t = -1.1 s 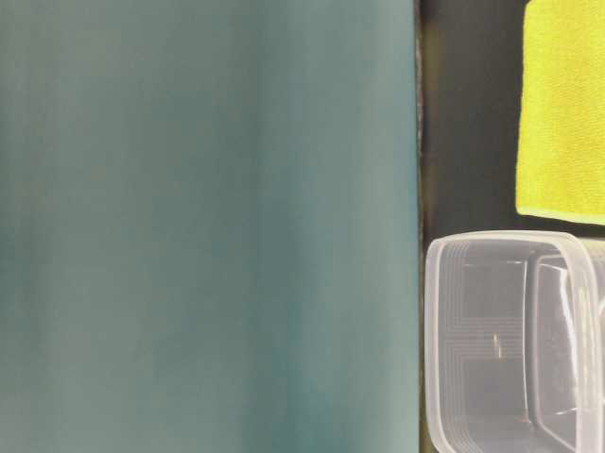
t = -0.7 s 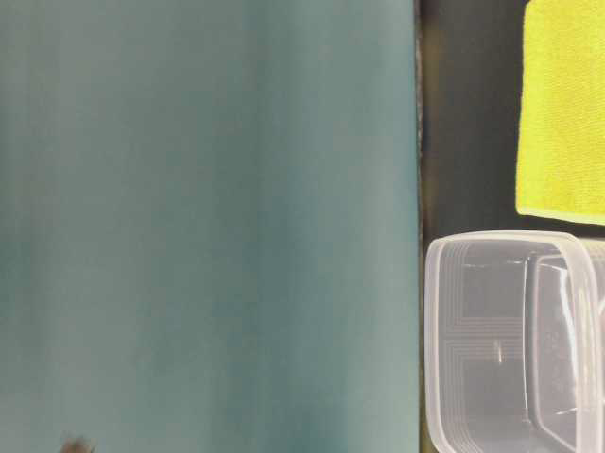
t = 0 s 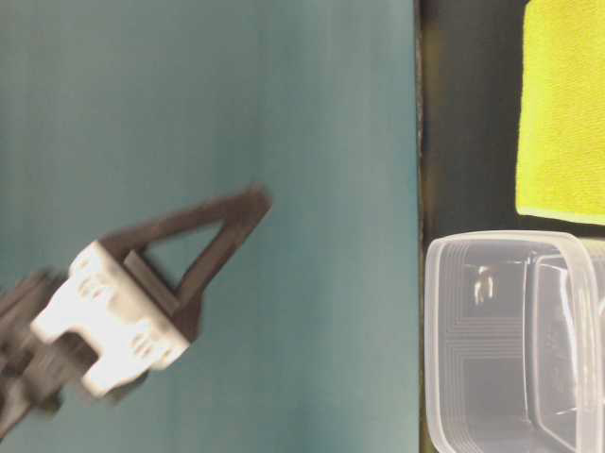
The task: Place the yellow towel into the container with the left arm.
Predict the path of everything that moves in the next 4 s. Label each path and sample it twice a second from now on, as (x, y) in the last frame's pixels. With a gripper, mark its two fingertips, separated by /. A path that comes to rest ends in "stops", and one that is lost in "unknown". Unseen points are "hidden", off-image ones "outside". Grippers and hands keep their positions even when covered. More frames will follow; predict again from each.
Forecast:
yellow towel: (573, 109) (573, 109) (573, 109) (472, 169) (369, 230) (336, 293) (421, 360) (486, 356) (550, 348)
black robot gripper: (259, 188)/(268, 198) (448, 95)/(452, 108) outside outside outside (303, 299)/(299, 301) (387, 371)/(383, 368) (327, 384)/(320, 366) (259, 395)/(248, 360)

